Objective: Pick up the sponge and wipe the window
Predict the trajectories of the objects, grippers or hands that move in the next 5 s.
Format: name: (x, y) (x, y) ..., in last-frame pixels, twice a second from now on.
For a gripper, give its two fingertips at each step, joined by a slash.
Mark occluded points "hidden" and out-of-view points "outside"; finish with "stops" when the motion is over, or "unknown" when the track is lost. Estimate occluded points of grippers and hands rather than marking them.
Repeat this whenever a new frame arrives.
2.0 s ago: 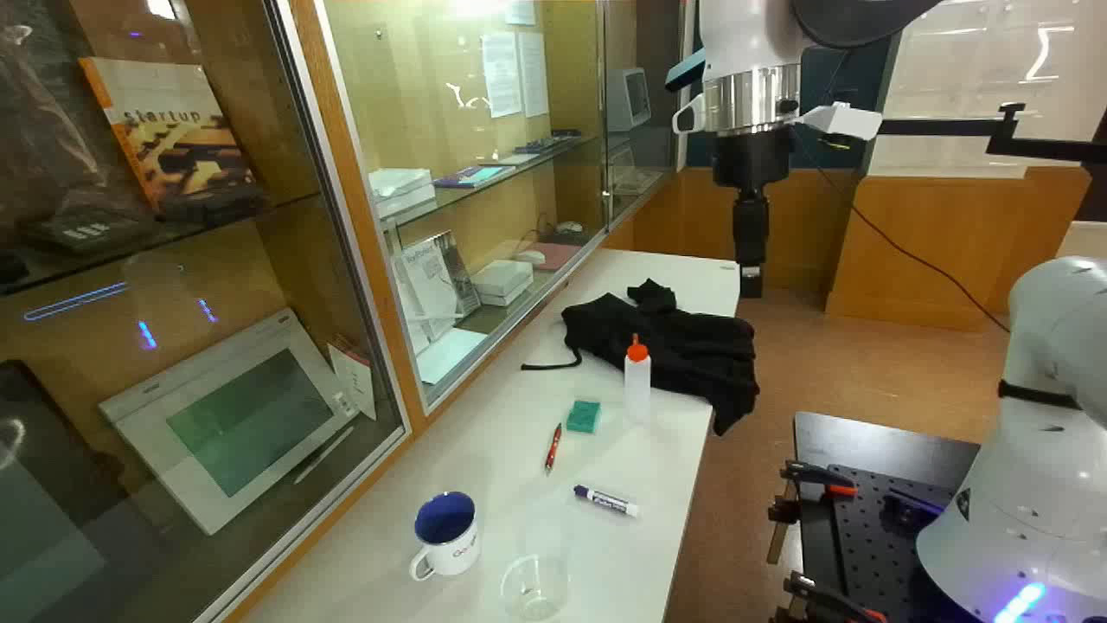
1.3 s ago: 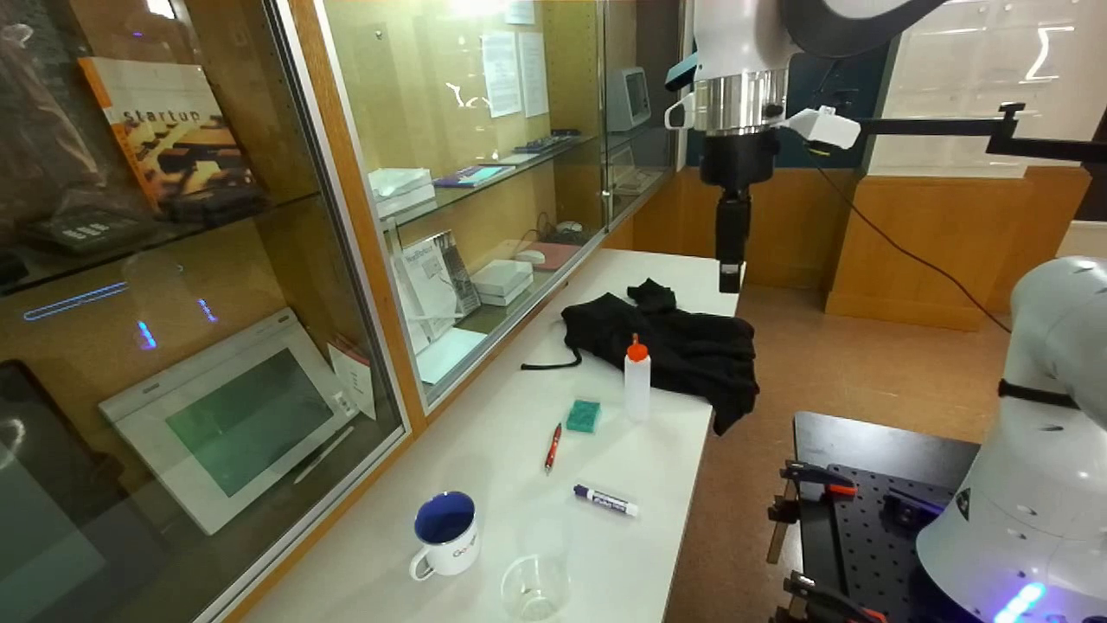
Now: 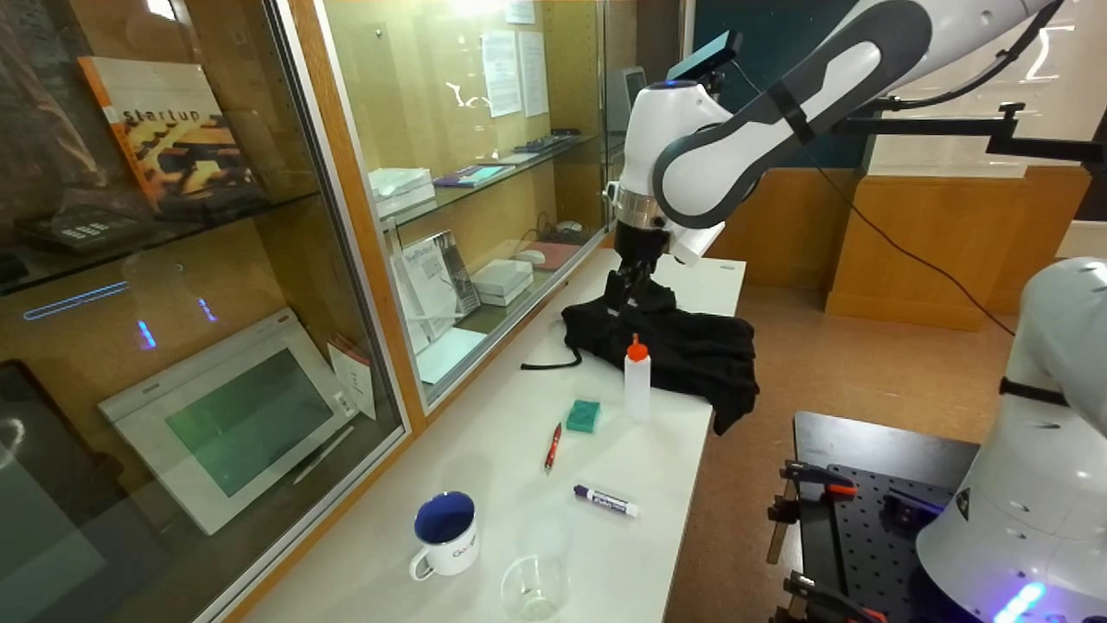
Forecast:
green sponge: (583, 415) (583, 415) (583, 415) (583, 415) (583, 415) (583, 415) (582, 415) (579, 411) (572, 404) (548, 395) (536, 385)
gripper: (634, 299)/(614, 323) (620, 332)/(597, 358) (607, 380)/(585, 407) (598, 395)/(583, 426) (596, 390)/(586, 423) (586, 394)/(577, 428) (581, 402)/(572, 434) (574, 408)/(569, 423) (570, 410)/(569, 412) (539, 394)/(538, 396) (524, 380)/(522, 382)

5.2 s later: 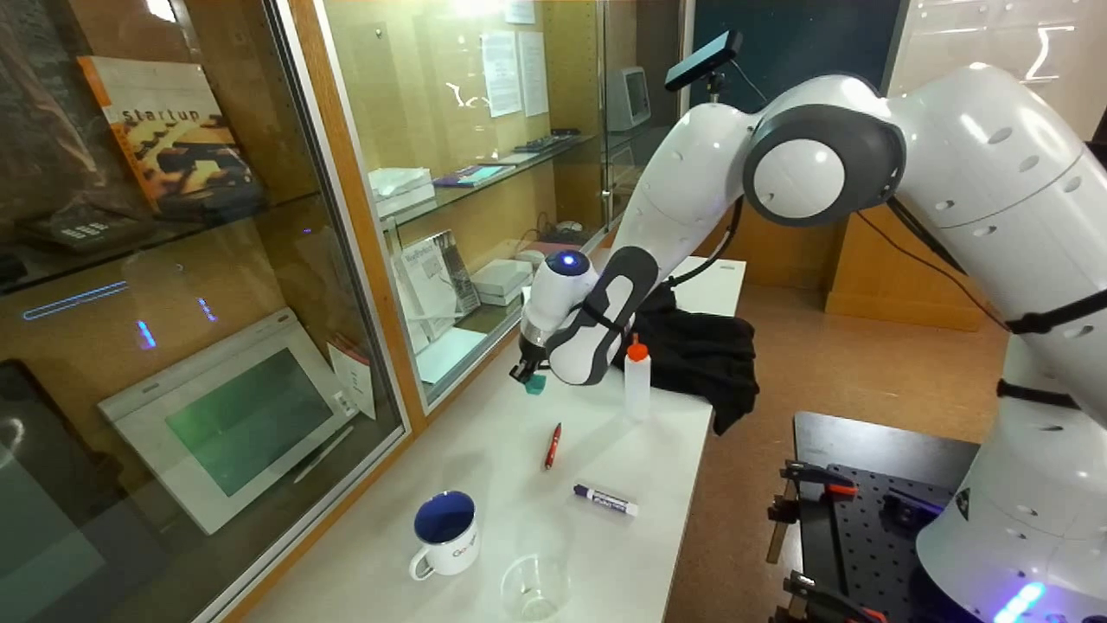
green sponge: (534, 381) (493, 357) (469, 333) (455, 308) (449, 296) (463, 289) (464, 289) (449, 303) (458, 309) (470, 324) (486, 371)
gripper: (525, 378)/(523, 380) (485, 360)/(483, 362) (456, 315)/(454, 316) (439, 289)/(438, 291) (439, 289)/(438, 291) (454, 285)/(453, 287) (465, 280)/(463, 282) (433, 298)/(432, 300) (452, 307)/(451, 309) (475, 299)/(474, 300) (466, 380)/(466, 382)

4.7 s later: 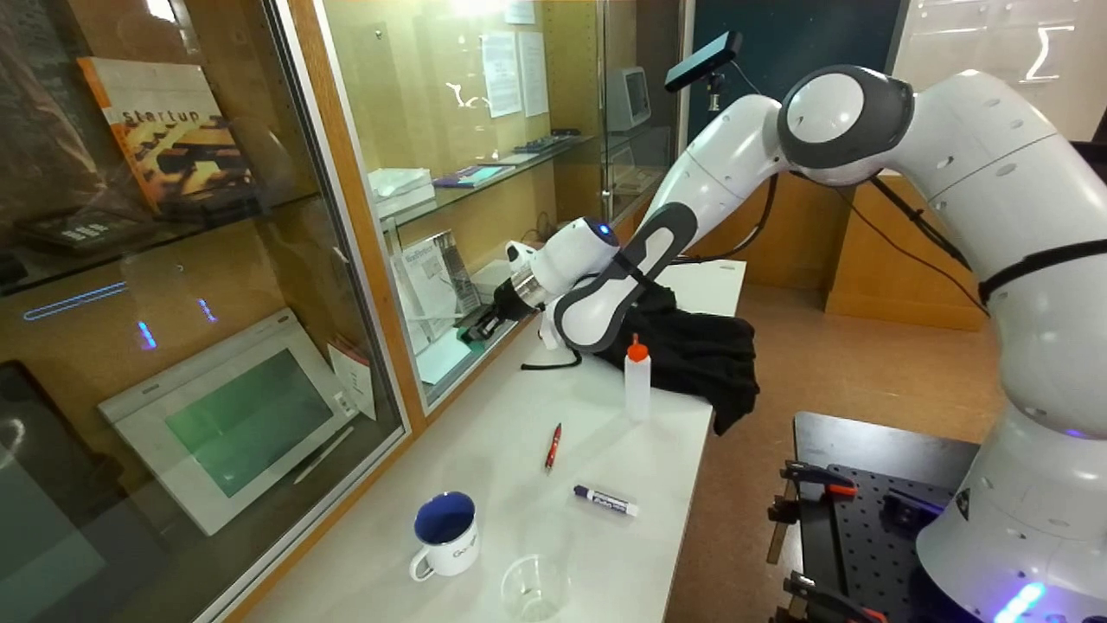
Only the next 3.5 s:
green sponge: (470, 337) (500, 401) (524, 419) (538, 419) (523, 437) (519, 450) stops
gripper: (467, 337)/(465, 339) (485, 408)/(484, 410) (528, 419)/(527, 421) (529, 419)/(528, 422) (513, 437)/(513, 440) (510, 433)/(505, 454) (500, 413)/(490, 447) (514, 375)/(507, 404)

